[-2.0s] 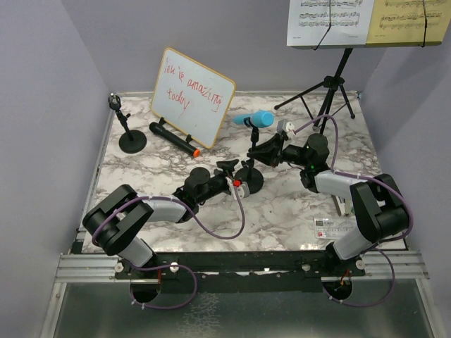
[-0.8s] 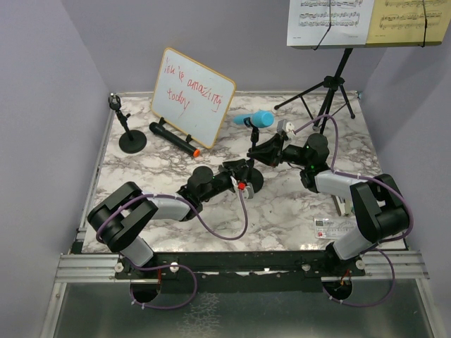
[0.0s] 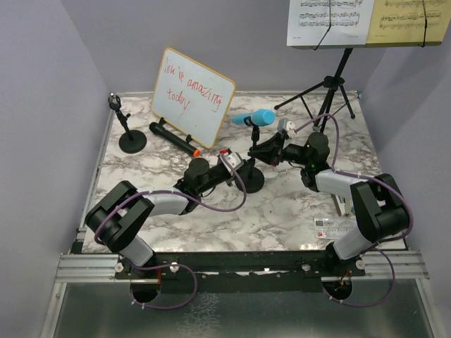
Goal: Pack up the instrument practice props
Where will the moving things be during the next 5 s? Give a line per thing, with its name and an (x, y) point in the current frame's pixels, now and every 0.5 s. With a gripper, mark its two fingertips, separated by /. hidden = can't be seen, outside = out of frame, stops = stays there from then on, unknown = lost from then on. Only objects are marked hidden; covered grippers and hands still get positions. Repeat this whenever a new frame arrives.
robot's left gripper: (248, 164)/(249, 165) (249, 163)/(250, 163) (245, 164)/(245, 164) (246, 166)/(249, 161) (230, 159)/(242, 161) (229, 159)/(241, 174) (238, 159)/(245, 175) (242, 161)/(245, 173) (244, 162)/(246, 168) (245, 165)/(246, 166) (245, 162)/(246, 162)

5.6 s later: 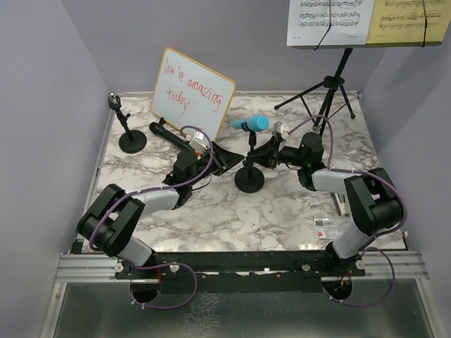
blue toy microphone: (252, 123) (252, 125) (250, 125) (251, 123) (253, 134) (250, 140) (246, 145) (243, 146) stops
black round-base microphone stand: (250, 166) (250, 167) (249, 167) (249, 167) (249, 170) (246, 172) stops
robot's left gripper: (240, 160)/(244, 156) (239, 142)/(248, 147) (245, 134)/(258, 142) (254, 136)/(257, 139) (254, 146)/(258, 150) (252, 152)/(256, 155) (247, 154)/(251, 157) (246, 155)/(251, 157) (244, 156)/(254, 163) (238, 154)/(249, 162) (245, 155)/(250, 158)
robot's right gripper: (247, 156)/(248, 154) (247, 157)/(247, 155) (246, 157)/(246, 155) (245, 156)/(246, 154) (249, 170)/(257, 155) (255, 174)/(268, 164) (260, 164)/(275, 154) (250, 144)/(266, 142) (253, 146)/(261, 145) stops

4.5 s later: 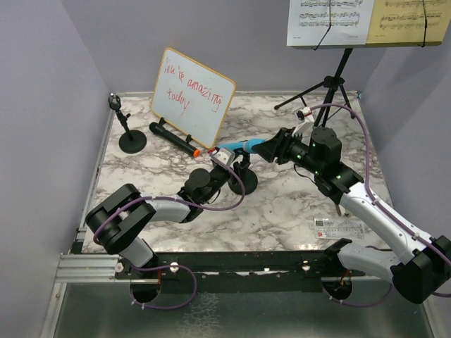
blue toy microphone: (240, 146) (240, 146) (243, 147) (243, 148) (241, 145) (239, 144) (239, 145) (241, 147) (245, 151) (241, 149) (233, 141)
black round-base microphone stand: (243, 173) (243, 173) (243, 173) (242, 172) (239, 171) (237, 170) (237, 170) (237, 170) (237, 171) (233, 168) (226, 161)
robot's left gripper: (239, 154)/(249, 161) (246, 155)/(250, 158) (244, 154)/(249, 157) (242, 154)/(246, 157) (238, 151)/(243, 154) (239, 152)/(243, 155) (238, 151)/(243, 155) (237, 152)/(242, 154) (235, 153)/(240, 155) (222, 142)/(227, 144) (220, 141)/(225, 143)
robot's right gripper: (253, 147)/(261, 146) (254, 148)/(261, 147) (259, 156)/(266, 155) (262, 170)/(268, 169) (253, 169)/(271, 165) (247, 164)/(258, 162) (250, 163)/(256, 162) (253, 173)/(259, 170) (257, 184)/(263, 180) (252, 176)/(261, 169) (247, 163)/(260, 157)

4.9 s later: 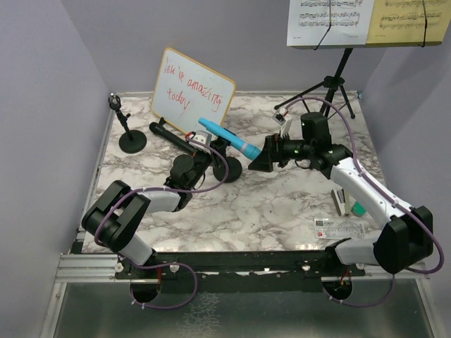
blue toy microphone: (232, 140) (235, 143) (239, 146) (241, 149) (245, 153) (247, 158) (248, 162) (249, 166) (254, 190) (261, 186) (266, 169)
black round-base microphone stand: (227, 161) (226, 161) (226, 162) (228, 164) (232, 166) (234, 168) (234, 170) (233, 170) (229, 165) stops
robot's left gripper: (222, 142)/(227, 144) (224, 144)/(229, 147) (227, 146)/(231, 149) (228, 146)/(233, 149) (229, 147)/(234, 150) (232, 150)/(236, 152) (232, 152)/(236, 154) (231, 152)/(235, 155) (230, 152)/(235, 154) (222, 146)/(227, 148) (214, 145)/(229, 151)
robot's right gripper: (248, 167)/(260, 160) (250, 158)/(265, 151) (246, 153)/(257, 142) (240, 157)/(245, 151) (245, 160)/(247, 158) (248, 167)/(250, 163) (249, 173)/(251, 169) (251, 178)/(253, 174) (255, 189)/(258, 186) (260, 199)/(263, 196) (265, 179)/(270, 177)

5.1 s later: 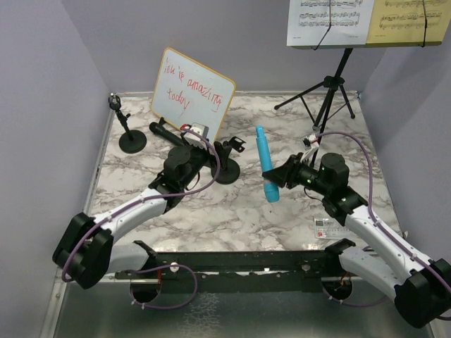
blue toy microphone: (267, 165) (265, 161) (264, 159) (262, 155) (234, 140) (171, 142) (157, 153) (162, 154) (167, 150) (171, 147) (172, 147)
robot's left gripper: (209, 140)/(231, 147) (223, 135)/(243, 138) (256, 140)/(269, 143) (266, 141)/(273, 143) (239, 118)/(245, 127) (184, 133)/(187, 141) (170, 146)/(171, 154) (178, 154)/(177, 161) (184, 149)/(181, 157) (182, 143)/(179, 158) (169, 137)/(173, 155)
robot's right gripper: (264, 173)/(269, 172) (262, 170)/(265, 168) (261, 169)/(263, 166) (262, 168)/(264, 164) (268, 172)/(282, 157) (277, 172)/(293, 156) (276, 173)/(292, 157) (275, 173)/(291, 158) stops

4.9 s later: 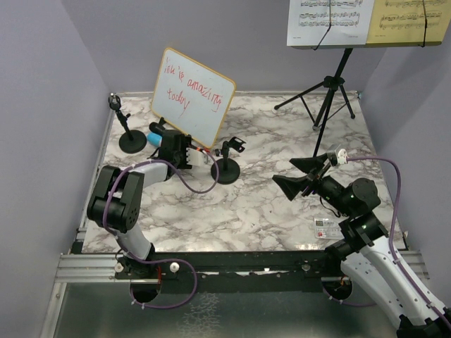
black round-base microphone stand: (226, 163) (226, 163) (226, 163) (226, 163) (226, 163) (225, 164) (207, 169) (168, 166) (127, 161) (118, 157) (117, 156)
robot's left gripper: (173, 139)/(174, 156) (157, 132)/(172, 147) (171, 137)/(193, 147) (208, 142)/(221, 161) (224, 141)/(230, 154) (228, 150)/(230, 156) (214, 154)/(218, 160) (159, 150)/(167, 153) (110, 149)/(117, 147) (102, 149)/(109, 145) (96, 151)/(114, 142)

